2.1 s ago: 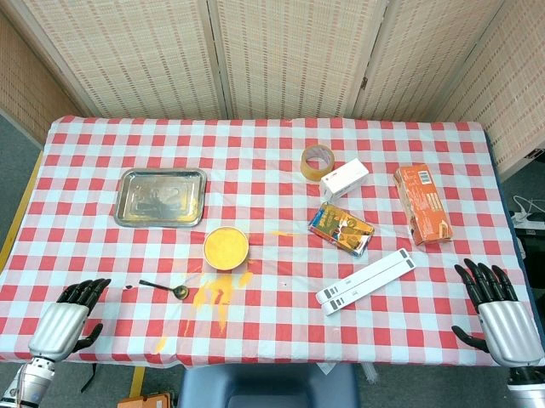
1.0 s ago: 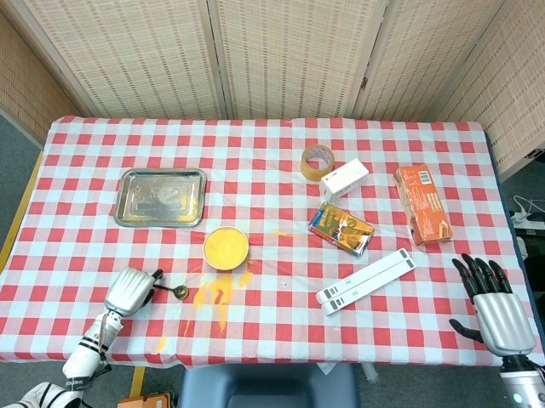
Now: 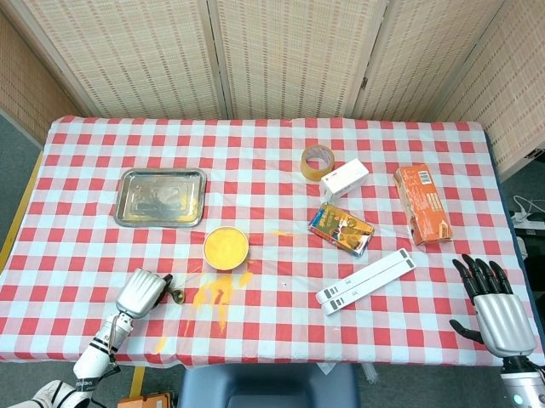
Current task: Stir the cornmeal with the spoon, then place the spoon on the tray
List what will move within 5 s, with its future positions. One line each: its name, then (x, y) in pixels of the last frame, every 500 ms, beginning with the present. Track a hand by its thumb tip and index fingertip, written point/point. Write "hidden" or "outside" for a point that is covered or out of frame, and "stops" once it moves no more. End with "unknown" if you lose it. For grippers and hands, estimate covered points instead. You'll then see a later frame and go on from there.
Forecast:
metal spoon: (164, 290) (161, 288) (160, 285) (164, 280) (181, 254) (200, 230) (207, 232) (209, 235) stops
left hand: (165, 292)/(169, 279) (162, 290)/(166, 277) (161, 287)/(164, 274) (165, 281)/(167, 270) (179, 256)/(181, 248) (197, 232)/(200, 223) (203, 232)/(208, 223) (201, 233)/(207, 224) (195, 230)/(201, 220) (188, 226)/(194, 215) (191, 231)/(196, 220)

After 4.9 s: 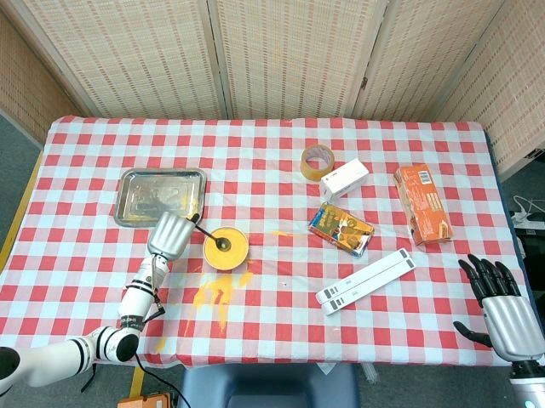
left hand: (192, 228)/(197, 217) (190, 242)/(195, 232) (185, 249)/(193, 234) (174, 257)/(182, 236) (174, 257)/(182, 243) (182, 255)/(190, 245) (183, 251)/(190, 241) (184, 252)/(191, 241) stops
right hand: (455, 323)/(460, 261) (454, 324)/(458, 262) (452, 325)/(454, 264) stops

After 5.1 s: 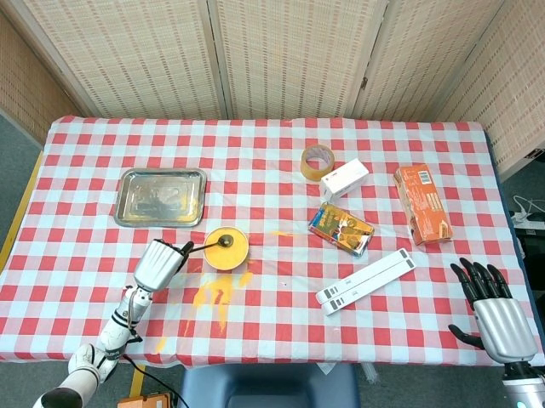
left hand: (187, 254)/(192, 244) (187, 255)/(191, 245) (187, 255)/(188, 246) (183, 252)/(183, 246) (183, 252)/(183, 245) (187, 256)/(188, 248) (187, 253)/(188, 246) (180, 242)/(181, 236) (179, 236)/(180, 230) (182, 244)/(182, 238) (176, 249)/(177, 243)

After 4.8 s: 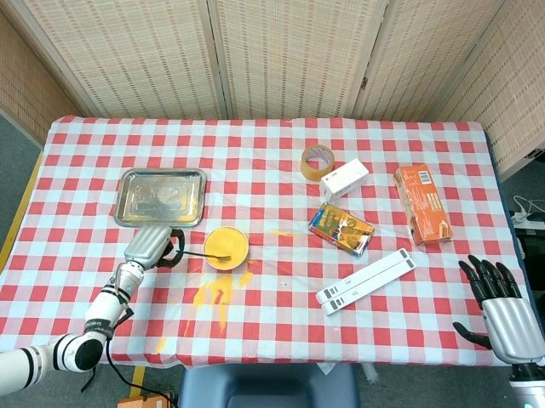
metal spoon: (204, 256) (192, 244) (195, 241) (203, 245) (204, 244) (201, 239) (206, 231) (204, 231) (206, 241) (208, 242) (204, 229)
left hand: (181, 253)/(181, 247) (170, 243)/(170, 237) (173, 239)/(174, 233) (180, 242)/(182, 235) (181, 240)/(185, 232) (179, 233)/(183, 224) (183, 228)/(186, 220) (181, 229)/(185, 220) (183, 239)/(188, 229) (185, 237)/(190, 229) (183, 226)/(187, 217)
right hand: (454, 324)/(460, 262) (455, 322)/(461, 261) (455, 321)/(462, 260) (457, 322)/(465, 261) (460, 322)/(469, 260) stops

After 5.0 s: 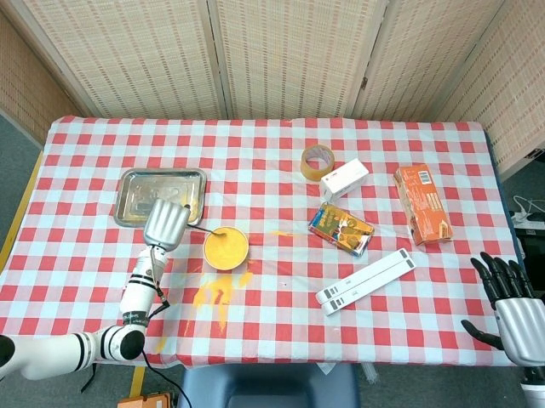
metal spoon: (204, 229) (204, 235) (206, 245) (209, 255) (207, 252) (202, 243) (208, 234) (205, 236) (189, 225) (161, 202) (160, 206)
left hand: (183, 226)/(187, 217) (187, 233)/(191, 224) (189, 243)/(193, 233) (190, 250)/(195, 238) (189, 247)/(193, 236) (186, 236)/(190, 226) (190, 229)/(194, 218) (183, 233)/(187, 221) (166, 224)/(168, 214) (138, 205)/(137, 197) (140, 208)/(139, 201)

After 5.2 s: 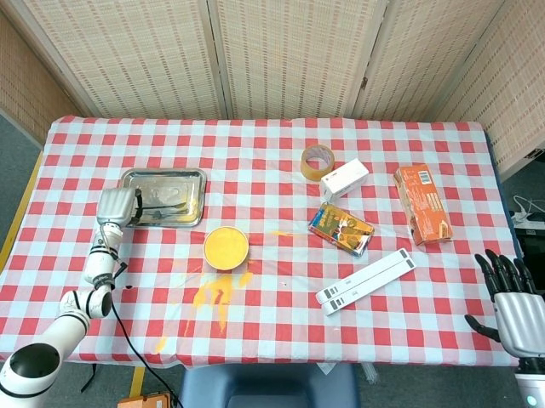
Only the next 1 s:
left hand: (141, 210)/(140, 202) (152, 216)/(154, 177) (137, 275)/(140, 230)
right hand: (466, 316)/(476, 255) (463, 318)/(472, 257) (461, 324)/(468, 262)

